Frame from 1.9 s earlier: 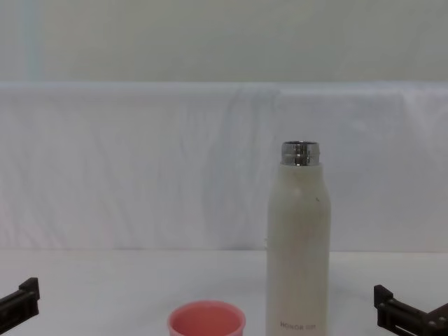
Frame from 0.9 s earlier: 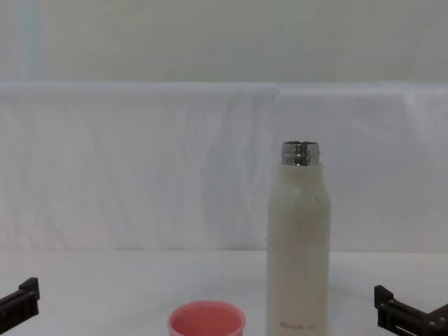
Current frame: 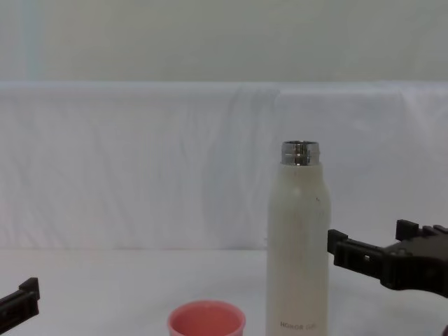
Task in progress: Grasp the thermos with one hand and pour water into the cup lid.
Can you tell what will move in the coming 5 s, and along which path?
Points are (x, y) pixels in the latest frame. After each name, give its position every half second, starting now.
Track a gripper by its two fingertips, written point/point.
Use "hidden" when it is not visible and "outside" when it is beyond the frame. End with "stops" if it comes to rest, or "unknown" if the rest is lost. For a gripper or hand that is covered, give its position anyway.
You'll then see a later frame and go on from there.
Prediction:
robot's right gripper: (330, 231)/(394, 224) (310, 247)/(371, 238) (291, 261)/(350, 249) (285, 262)/(343, 250) (277, 255)/(335, 244) (273, 253)/(331, 242) (271, 246)/(328, 238) (267, 243)/(324, 235) (263, 244)/(320, 236) stops

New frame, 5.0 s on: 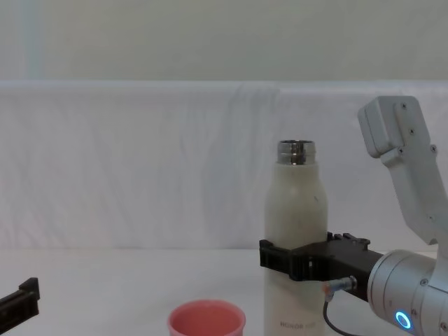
white thermos bottle: (296, 249) (296, 249) (296, 249) (305, 241) (323, 225) (339, 215) (334, 230) (330, 246) (326, 259) (323, 259) (322, 258)
robot's right gripper: (262, 242)/(317, 235) (263, 242)/(316, 235) (263, 242)/(316, 235) (271, 234)/(325, 224) (297, 216)/(351, 191) (306, 230)/(354, 188) (299, 260)/(335, 202) (304, 273)/(331, 209) (306, 286)/(323, 219) (307, 290)/(318, 220) (308, 290)/(315, 220)

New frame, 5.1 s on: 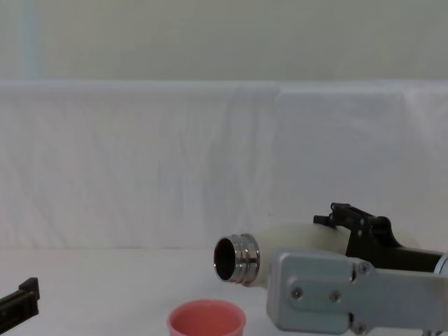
white thermos bottle: (321, 258) (321, 259) (320, 260) (319, 257) (317, 255) (318, 254) (319, 253) (319, 253) (318, 252) (318, 247) (327, 225)
robot's right gripper: (309, 291)/(316, 221) (311, 294)/(315, 224) (309, 293)/(310, 223) (309, 289)/(309, 219) (308, 287)/(307, 218) (308, 286)/(308, 217) (310, 286)/(309, 216) (310, 286)/(308, 217) (308, 286)/(306, 216) (308, 284)/(308, 214) (310, 256)/(324, 187)

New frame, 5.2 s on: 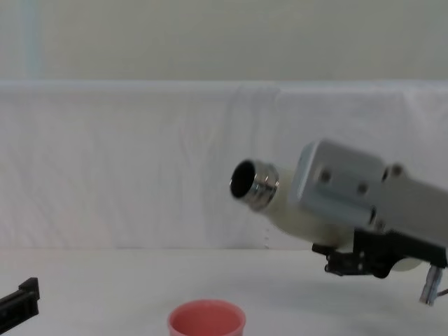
white thermos bottle: (330, 216) (334, 211) (334, 223) (316, 230) (293, 236) (289, 243) (291, 248) (293, 253) (294, 255) stops
robot's right gripper: (313, 242)/(337, 176) (304, 227)/(348, 184) (301, 225)/(352, 203) (282, 221)/(333, 210) (260, 229)/(311, 220) (256, 237)/(308, 229) (261, 245)/(313, 237) stops

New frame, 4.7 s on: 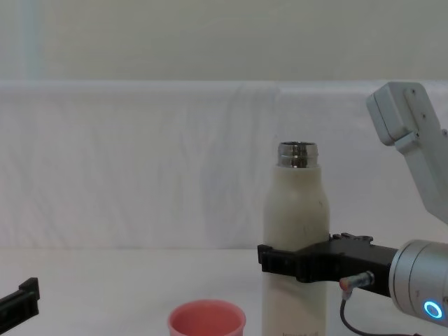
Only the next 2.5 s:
white thermos bottle: (295, 255) (298, 256) (305, 256) stops
robot's right gripper: (259, 248)/(313, 238) (267, 248)/(321, 238) (275, 243)/(329, 235) (275, 242)/(330, 232) (295, 244)/(351, 233) (309, 264)/(369, 249)

